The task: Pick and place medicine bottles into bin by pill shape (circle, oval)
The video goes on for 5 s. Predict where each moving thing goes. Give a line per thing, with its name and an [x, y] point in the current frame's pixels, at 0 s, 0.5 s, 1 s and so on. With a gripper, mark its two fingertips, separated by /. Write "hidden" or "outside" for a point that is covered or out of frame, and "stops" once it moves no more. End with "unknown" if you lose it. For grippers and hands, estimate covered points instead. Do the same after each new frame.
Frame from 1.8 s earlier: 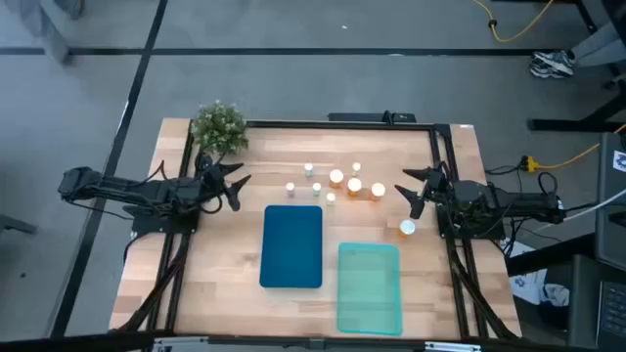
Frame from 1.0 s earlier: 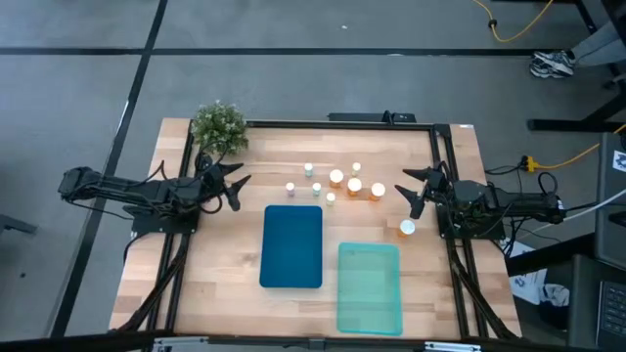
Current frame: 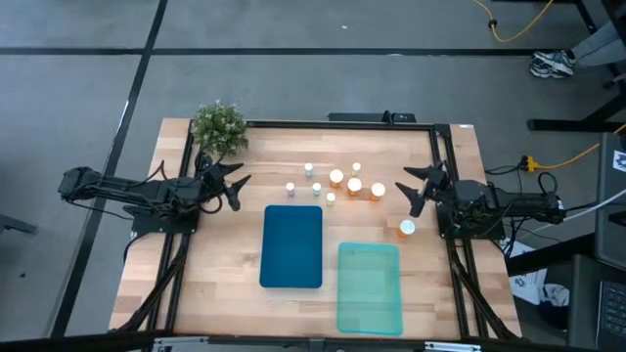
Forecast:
robot's left gripper: [244, 165]/[251, 175] [244, 164]/[251, 174] [234, 154]/[244, 161] [242, 157]/[250, 165] [252, 168]/[257, 177] [252, 168]/[257, 178] [252, 168]/[257, 177] [258, 175]/[262, 184] [259, 177]/[264, 186] [262, 182]/[266, 193] [270, 173]/[274, 185]
robot's right gripper: [396, 182]/[404, 169] [396, 183]/[404, 170] [399, 175]/[408, 165] [403, 168]/[415, 157] [395, 184]/[401, 174] [395, 184]/[402, 173] stops

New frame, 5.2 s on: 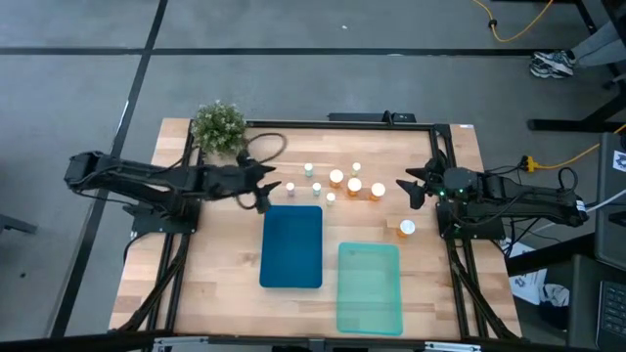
small purple bottle with white cap: [291, 190] [291, 190] [291, 190] [291, 190] [291, 189] [291, 189] [289, 211] [288, 228] [295, 226] stops
robot's left gripper: [276, 168]/[281, 180] [281, 176]/[284, 188] [279, 182]/[282, 193] [291, 182]/[293, 193] [292, 182]/[295, 193] [293, 186]/[294, 191] [295, 184]/[297, 190] [291, 225]/[290, 231] [302, 223]/[302, 228] stops

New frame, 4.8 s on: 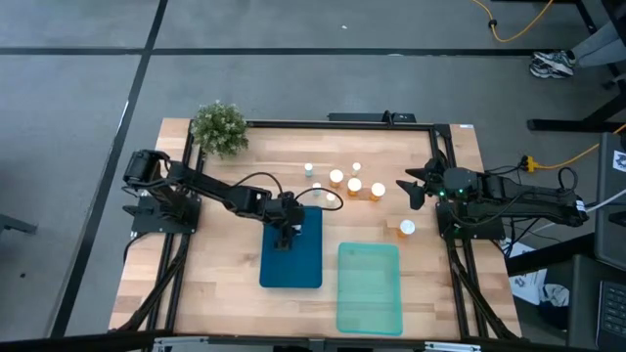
robot's left gripper: [301, 224]/[301, 231] [302, 223]/[302, 234] [323, 210]/[322, 222] [319, 175]/[320, 186] [300, 163]/[302, 173] [294, 160]/[296, 170] [293, 155]/[298, 168] [290, 159]/[294, 172] [283, 160]/[287, 172] [300, 164]/[304, 177] [311, 163]/[314, 176]

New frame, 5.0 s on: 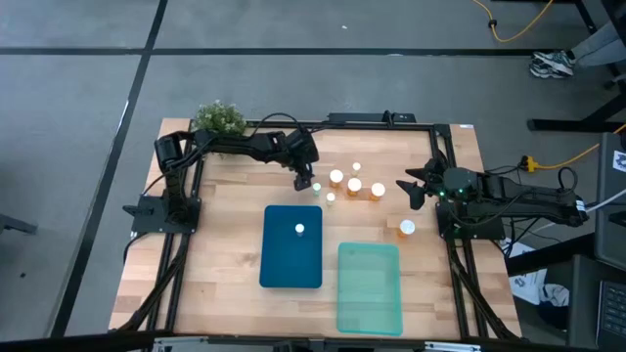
small teal bottle with white cap: hidden hidden hidden hidden hidden [287, 194] [278, 210] [271, 204] [275, 204] [280, 212] [281, 219]
robot's left gripper: [311, 163]/[314, 176] [310, 164]/[312, 175] [310, 166]/[311, 172] [309, 164]/[311, 170] [299, 159]/[301, 164] [289, 196]/[289, 203] [282, 204]/[281, 211] [270, 191]/[270, 198] [278, 202]/[278, 208] [281, 203]/[282, 209] [284, 216]/[284, 222]

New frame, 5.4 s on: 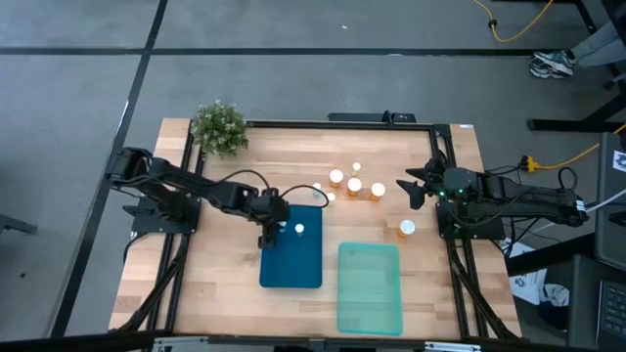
robot's left gripper: [285, 221]/[285, 227] [288, 218]/[288, 224] [288, 215]/[288, 226] [300, 208]/[300, 221] [305, 185]/[306, 198] [303, 180]/[305, 193] [314, 173]/[316, 186] [305, 177]/[307, 188] [312, 185]/[312, 196] [320, 182]/[321, 193] [320, 183]/[320, 189]

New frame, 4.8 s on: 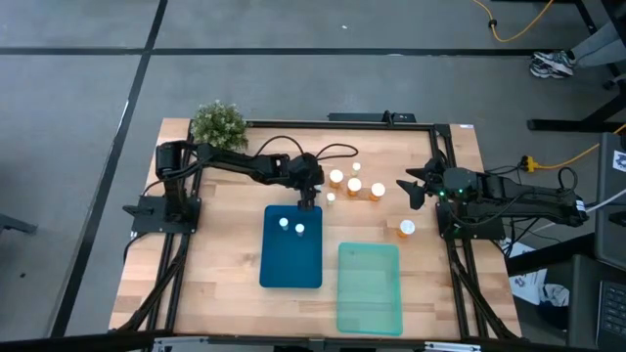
small green bottle with white cap: [317, 190] [315, 189] [314, 189] hidden hidden hidden hidden hidden [312, 250] stops
robot's left gripper: [320, 181]/[321, 191] [320, 184]/[320, 189] [316, 205]/[316, 211] [302, 257]/[300, 262] [316, 253]/[313, 258] [317, 248]/[314, 253] [318, 246]/[315, 253] [319, 245]/[313, 257] [324, 188]/[324, 203] [324, 178]/[323, 191] [330, 186]/[328, 198]

